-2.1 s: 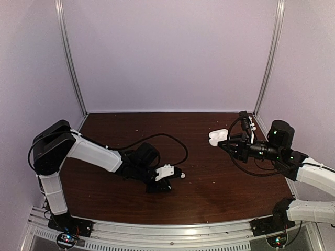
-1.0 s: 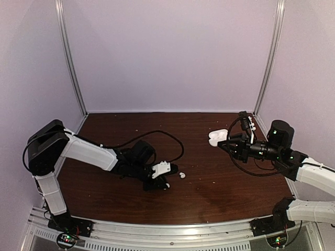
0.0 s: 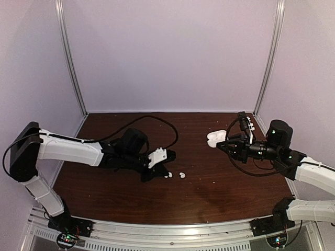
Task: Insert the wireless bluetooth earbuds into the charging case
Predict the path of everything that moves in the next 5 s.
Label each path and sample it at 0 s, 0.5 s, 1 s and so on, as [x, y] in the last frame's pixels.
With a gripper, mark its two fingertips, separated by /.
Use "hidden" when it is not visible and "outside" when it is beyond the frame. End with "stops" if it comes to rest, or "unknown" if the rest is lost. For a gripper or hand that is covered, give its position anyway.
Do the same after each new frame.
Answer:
white charging case: [217, 138] [212, 143] [204, 150] [199, 150] [199, 151] [199, 151] [198, 150] [198, 150] [197, 152] stops
white earbud: [169, 175] [183, 150] [193, 149] [194, 150] [194, 152] [193, 153] [192, 153] [192, 153] [192, 154] stops
left gripper: [168, 176]/[169, 173] [181, 151]/[182, 148] [191, 150]/[192, 147] [192, 152]/[193, 149] [193, 154]/[193, 151] [193, 156]/[193, 152] stops
right gripper: [216, 145]/[221, 139] [211, 151]/[216, 143] [203, 158]/[209, 148] [198, 159]/[205, 148] [199, 159]/[205, 149] [199, 159]/[205, 149] [198, 159]/[205, 148] [198, 159]/[204, 149] [197, 160]/[203, 149] stops

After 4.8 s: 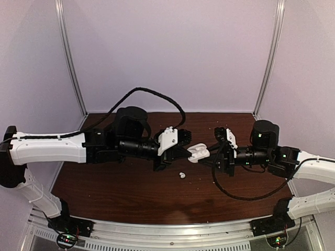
white charging case: [198, 153] [198, 153] [198, 151] [197, 148] [196, 148] [197, 148] [202, 145] [208, 141] [214, 137] stops
white earbud: [193, 155] [193, 156] [192, 154] [191, 150] [191, 151] [192, 150] [197, 147] [203, 143] [208, 139] stops
left gripper: [192, 156]/[192, 153] [192, 156]/[192, 154] [190, 155]/[190, 151] [188, 153]/[188, 148] [190, 153]/[189, 148] [190, 150]/[190, 147] [186, 154]/[186, 150] [182, 159]/[181, 154] [180, 163]/[179, 157] [184, 176]/[188, 171] [183, 179]/[187, 175]
right gripper: [198, 161]/[204, 151] [198, 162]/[204, 151] [197, 159]/[203, 150] [196, 156]/[203, 146] [196, 156]/[202, 146] [196, 156]/[203, 146] [201, 153]/[208, 144] [206, 149]/[213, 141] [212, 145]/[219, 138] stops

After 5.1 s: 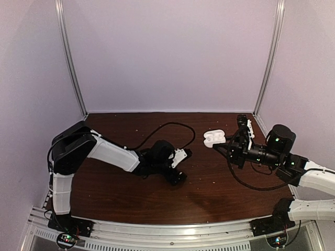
white earbud: [182, 175] [175, 170] [173, 169] [173, 169] [173, 169] [173, 170] [174, 175] [173, 181] [172, 183] hidden hidden
left gripper: [182, 179]/[187, 176] [170, 174]/[174, 171] [164, 176]/[166, 173] [177, 158]/[176, 151] [173, 163]/[172, 157] [172, 169]/[172, 165] [172, 173]/[172, 169] [170, 179]/[170, 174] [161, 181]/[160, 176] [170, 188]/[171, 181] [172, 187]/[173, 180]

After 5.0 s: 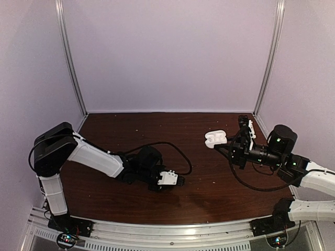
white charging case: [216, 139] [217, 138] [213, 141] [204, 146] [193, 150] [189, 153] [188, 155] [188, 156] [189, 155] [189, 153] [188, 151]
white earbud: [210, 140] [211, 140] [208, 143] [199, 148] [191, 152] hidden hidden hidden hidden hidden [185, 154]
white earbud: hidden hidden [173, 159] [178, 149] [185, 143] [189, 151] [191, 152] stops
left gripper: [172, 187]/[173, 180] [172, 184]/[172, 180] [172, 168]/[172, 164] [177, 151]/[177, 148] [184, 144]/[185, 140] [188, 153]/[189, 149] [190, 154]/[191, 150] [192, 155]/[192, 151] [192, 156]/[193, 150] [191, 160]/[192, 150] [183, 153]/[182, 137]
right gripper: [214, 146]/[221, 140] [215, 145]/[222, 139] [212, 149]/[219, 142] [203, 154]/[210, 145] [193, 159]/[200, 149] [188, 161]/[195, 150] [188, 163]/[194, 152] [188, 164]/[195, 153] [188, 163]/[195, 152] [188, 162]/[195, 151] [188, 159]/[195, 149]

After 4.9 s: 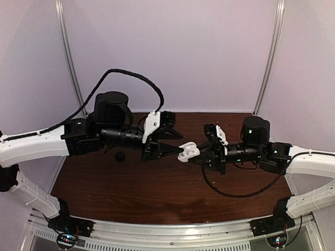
white charging case: [188, 152] [188, 151] [189, 151] [189, 152] [191, 152] [193, 149] [194, 148] [193, 148] hidden hidden hidden
left gripper: [184, 151]/[183, 136] [181, 159]/[180, 139] [189, 154]/[187, 137] [191, 153]/[191, 141] [192, 154]/[192, 143] [191, 160]/[192, 146] [186, 158]/[185, 140] [188, 163]/[185, 143] [190, 160]/[187, 144] [192, 156]/[189, 143] [189, 157]/[187, 146]
right gripper: [188, 159]/[195, 149] [189, 159]/[195, 149] [189, 159]/[195, 149] [189, 159]/[196, 149] [190, 159]/[197, 149] [193, 156]/[200, 146] [194, 153]/[200, 144] [192, 154]/[199, 144] [189, 153]/[196, 144] [187, 152]/[193, 143] [190, 146]/[196, 135]

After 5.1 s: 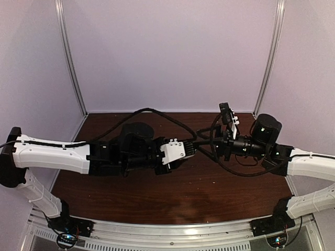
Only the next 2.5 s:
white charging case: hidden [153, 145] [139, 150] [138, 156] [138, 159] [138, 159]
left gripper: [188, 157]/[187, 146] [157, 152]/[153, 141] [143, 157]/[137, 147] [142, 162]/[136, 152] [137, 148]/[134, 140] [128, 127]/[132, 119]
right gripper: [191, 143]/[197, 132] [197, 142]/[204, 127] [197, 145]/[204, 129] [197, 146]/[204, 131] [198, 139]/[207, 128] [201, 129]/[213, 124]

